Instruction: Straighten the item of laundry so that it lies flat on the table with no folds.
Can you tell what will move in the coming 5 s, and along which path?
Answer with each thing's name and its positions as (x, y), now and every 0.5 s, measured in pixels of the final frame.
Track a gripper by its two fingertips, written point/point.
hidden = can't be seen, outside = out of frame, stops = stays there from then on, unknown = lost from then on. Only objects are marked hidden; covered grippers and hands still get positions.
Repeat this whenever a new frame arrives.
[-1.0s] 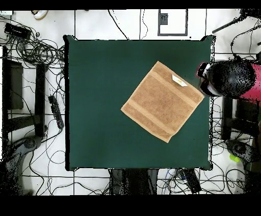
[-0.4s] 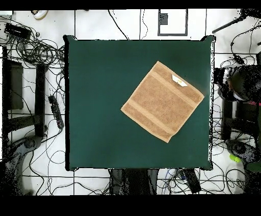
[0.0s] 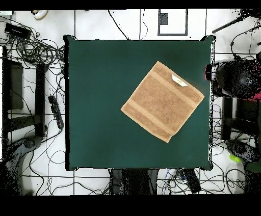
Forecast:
gripper: (221, 70)/(221, 70) (203, 62)/(203, 62) (199, 63)/(199, 63) (234, 72)/(234, 72) (222, 70)/(222, 70) (199, 58)/(199, 58) (185, 59)/(185, 59) (178, 62)/(178, 62) (203, 70)/(203, 70) (224, 63)/(224, 63) (212, 49)/(212, 49)

